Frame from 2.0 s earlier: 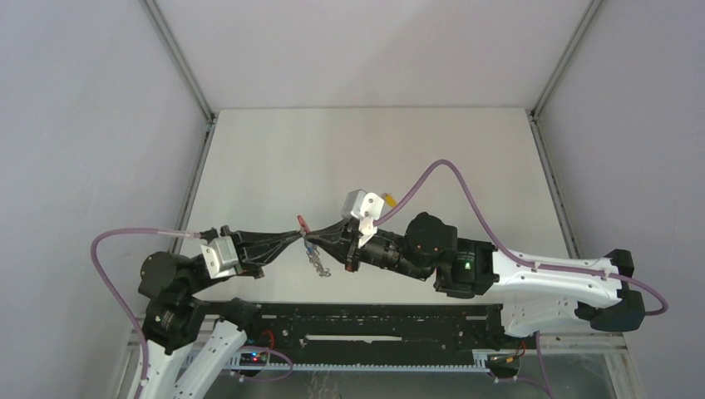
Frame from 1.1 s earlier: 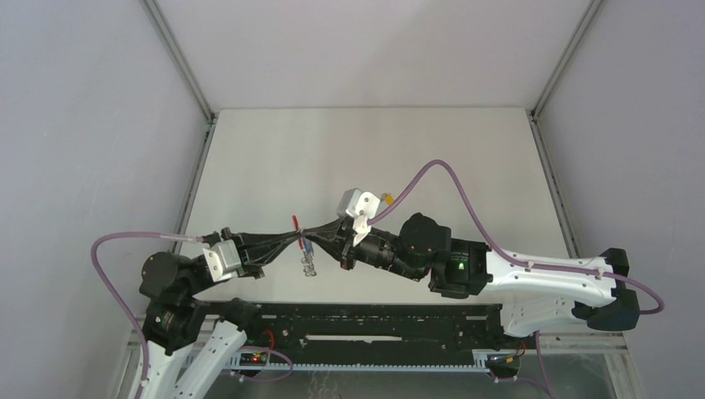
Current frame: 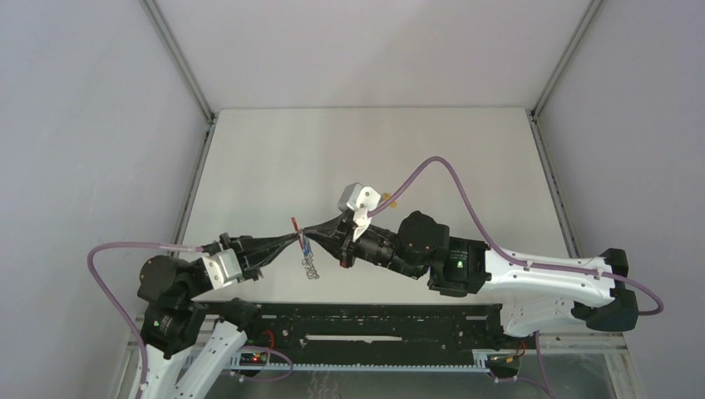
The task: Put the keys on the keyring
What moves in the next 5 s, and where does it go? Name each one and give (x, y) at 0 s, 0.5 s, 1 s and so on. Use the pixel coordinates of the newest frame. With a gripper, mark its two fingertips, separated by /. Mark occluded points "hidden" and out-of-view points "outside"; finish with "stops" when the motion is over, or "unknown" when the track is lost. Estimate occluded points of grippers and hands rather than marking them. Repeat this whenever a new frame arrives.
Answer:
metal keyring holder with red handle: (305, 248) (308, 249) (305, 251) (306, 257) (312, 261) (313, 265) (314, 266) (315, 268) (312, 272) stops
blue-headed key: (306, 246) (309, 248) (308, 249) (309, 251) (313, 254) (316, 262) (314, 262) (313, 261) (314, 265) stops
robot's left gripper: (299, 234)/(299, 234) (299, 235)/(299, 235) (299, 236)/(299, 236) (299, 239)/(299, 239) (305, 246)/(305, 246) (307, 251)/(307, 251) (307, 252)/(307, 252) (306, 252)/(306, 252) (308, 247)/(309, 254) (306, 260)/(306, 271) (308, 258)/(308, 258)
robot's right gripper: (305, 228)/(305, 228) (306, 227)/(306, 227) (306, 229)/(306, 228) (313, 240)/(322, 215) (321, 242)/(319, 212) (317, 258)/(312, 241) (312, 255)/(307, 242) (306, 247)/(306, 247) (304, 252)/(304, 252) (308, 256)/(308, 256) (308, 258)/(308, 258)

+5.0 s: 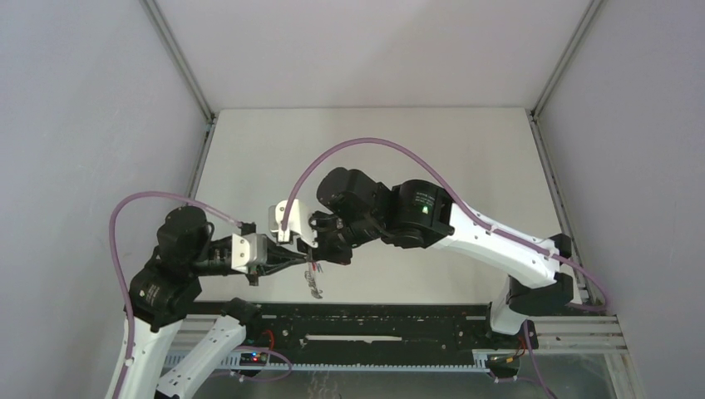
metal keyring holder with red handle: (314, 276) (314, 277) (313, 261) (311, 261) (312, 252) (311, 246) (310, 246) (307, 247) (308, 250) (319, 254) (319, 265)
blue-headed key: (316, 268) (310, 267) (313, 258) (313, 253) (312, 245) (313, 241) (313, 242) (308, 243) (308, 246) (312, 249) (315, 259)
robot's left gripper: (308, 258)/(308, 258) (305, 258)/(305, 258) (306, 246)/(306, 246) (303, 241)/(303, 241) (302, 229)/(302, 229) (301, 227)/(301, 227) (300, 226)/(300, 226) (299, 227)/(299, 227) (299, 227)/(299, 227) (306, 232)/(309, 246) (309, 254)/(309, 263)
robot's right gripper: (308, 258)/(308, 258) (319, 257)/(319, 241) (319, 253)/(318, 235) (314, 247)/(313, 236) (310, 230)/(310, 230) (312, 228)/(312, 228) (316, 227)/(317, 223) (311, 235)/(311, 216) (303, 229)/(303, 228) (309, 231)/(309, 231) (315, 252)/(315, 252)

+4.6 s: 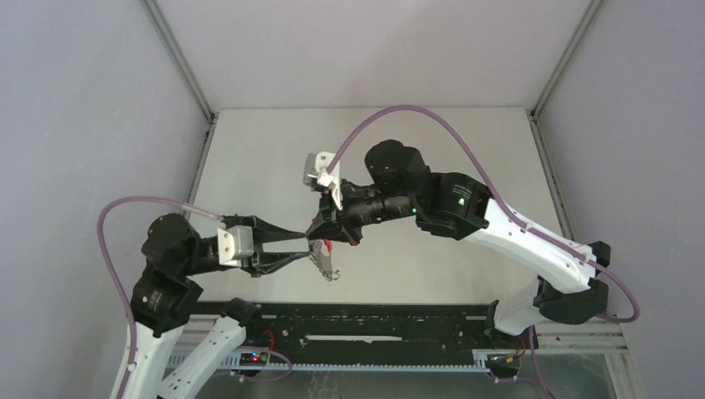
metal keyring holder with red handle: (323, 256) (318, 268) (315, 278) (319, 278) (318, 279) (318, 272) (318, 249) (317, 238) (315, 241) stops
blue-headed key: (315, 250) (316, 262) (316, 272) (316, 274) (314, 275) (315, 265) (315, 247) (315, 238) stops
robot's left gripper: (308, 236)/(310, 251) (309, 258)/(309, 266) (309, 254)/(309, 262) (309, 262)/(309, 265) (310, 264)/(310, 264) (311, 255)/(311, 255) (312, 235)/(312, 235) (309, 225)/(309, 225) stops
robot's right gripper: (307, 235)/(307, 235) (314, 252)/(314, 252) (311, 259)/(311, 259) (310, 261)/(310, 261) (309, 263)/(309, 263) (318, 253)/(318, 241) (327, 244)/(329, 223) (320, 234)/(320, 219) (316, 228)/(316, 228) stops

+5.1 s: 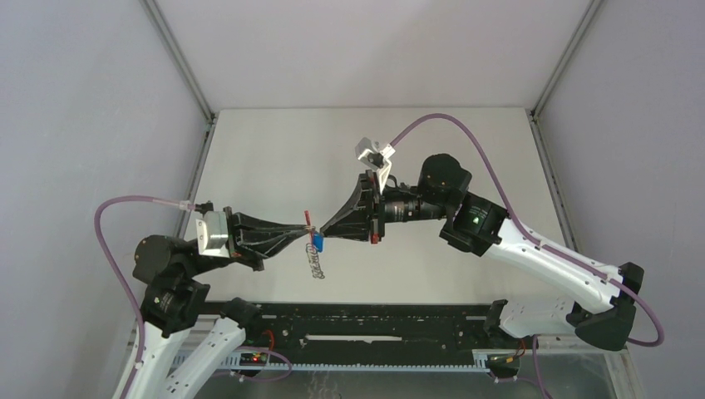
metal keyring holder with red handle: (313, 246) (313, 246) (313, 247) (314, 248) (322, 256) (324, 269) (321, 275) (320, 277) (317, 278) (318, 263) (319, 248)
blue-headed key: (318, 241) (317, 242) (315, 242) (314, 242) (320, 247) (321, 257) (319, 264) (317, 267) (314, 269) (317, 257) (321, 244)
robot's left gripper: (308, 227)/(308, 227) (306, 227)/(306, 227) (306, 227)/(306, 227) (307, 227)/(307, 227) (312, 228)/(315, 247) (315, 242)/(315, 254) (313, 251)/(313, 259) (314, 255)/(313, 258) (312, 257)/(312, 257) (314, 240)/(314, 240) (313, 233)/(313, 233)
robot's right gripper: (321, 229)/(321, 229) (322, 236)/(322, 216) (312, 232)/(310, 214) (309, 227)/(309, 227) (316, 232)/(316, 232) (318, 248)/(318, 248) (315, 252)/(315, 252) (313, 255)/(313, 255) (312, 256)/(312, 253) (336, 240)/(337, 220) (324, 233)/(323, 220)

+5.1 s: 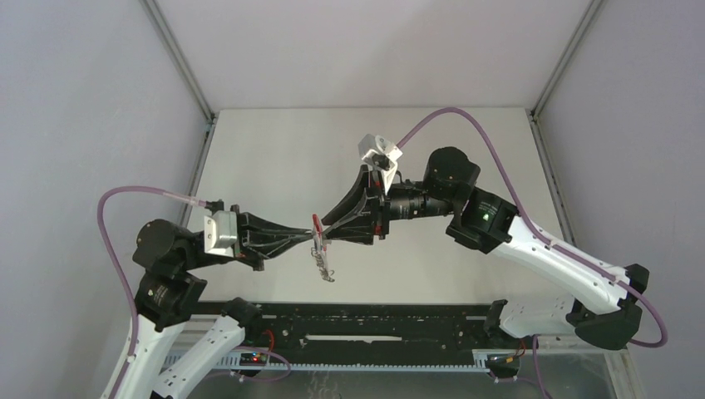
metal keyring holder with red handle: (322, 248) (321, 248) (321, 248) (318, 252) (319, 247) (319, 250) (318, 258) (324, 260) (321, 267) (321, 274) (319, 276)
blue-headed key: (322, 244) (318, 243) (318, 243) (318, 245) (316, 243) (316, 244) (315, 247) (326, 253) (325, 260) (327, 263) (320, 266)
robot's left gripper: (313, 232)/(313, 232) (312, 231)/(312, 231) (313, 231)/(313, 231) (312, 232)/(312, 232) (311, 232)/(311, 232) (311, 232)/(311, 232) (311, 233)/(311, 233) (315, 235)/(315, 243) (314, 245)/(314, 251) (312, 255)/(311, 263) (311, 246)/(310, 260)
robot's right gripper: (322, 234)/(322, 222) (318, 231)/(318, 231) (320, 231)/(320, 231) (320, 234)/(320, 234) (323, 237)/(322, 222) (315, 232)/(314, 218) (307, 231)/(307, 231) (317, 238)/(317, 238) (314, 248)/(314, 248) stops

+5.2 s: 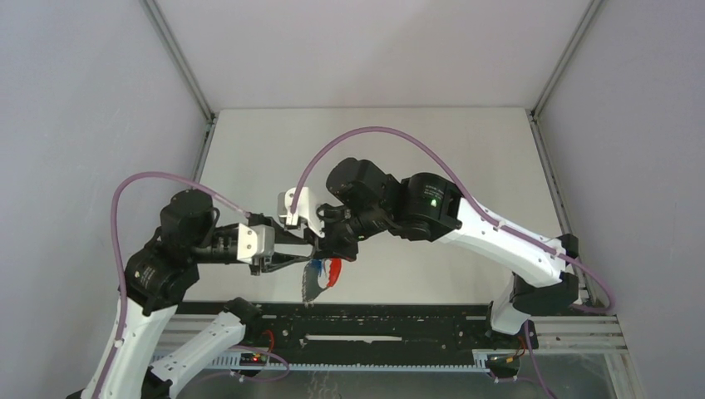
metal keyring holder with red handle: (318, 277) (318, 273) (318, 269) (319, 263) (325, 256) (320, 255) (318, 252) (321, 253) (322, 244) (318, 222) (314, 216)
blue-headed key: (316, 267) (318, 264) (320, 261) (322, 257) (323, 252) (322, 248) (321, 245) (324, 249) (324, 240) (320, 218) (318, 211)
robot's left gripper: (311, 244)/(311, 257) (312, 257)/(312, 258) (311, 256)/(311, 256) (314, 247)/(314, 247) (317, 240)/(317, 240) (317, 235)/(317, 235) (316, 235)/(316, 235) (316, 234)/(316, 234) (315, 224)/(315, 224) (310, 203)/(310, 203) (306, 195)/(309, 202)
robot's right gripper: (313, 256)/(313, 256) (310, 257)/(310, 257) (310, 258)/(311, 244) (335, 245)/(337, 223) (326, 248)/(324, 233) (321, 242)/(321, 242) (321, 241)/(321, 241) (329, 244)/(329, 244) (336, 241)/(339, 217) (315, 268)/(331, 231) (316, 229)/(322, 223)

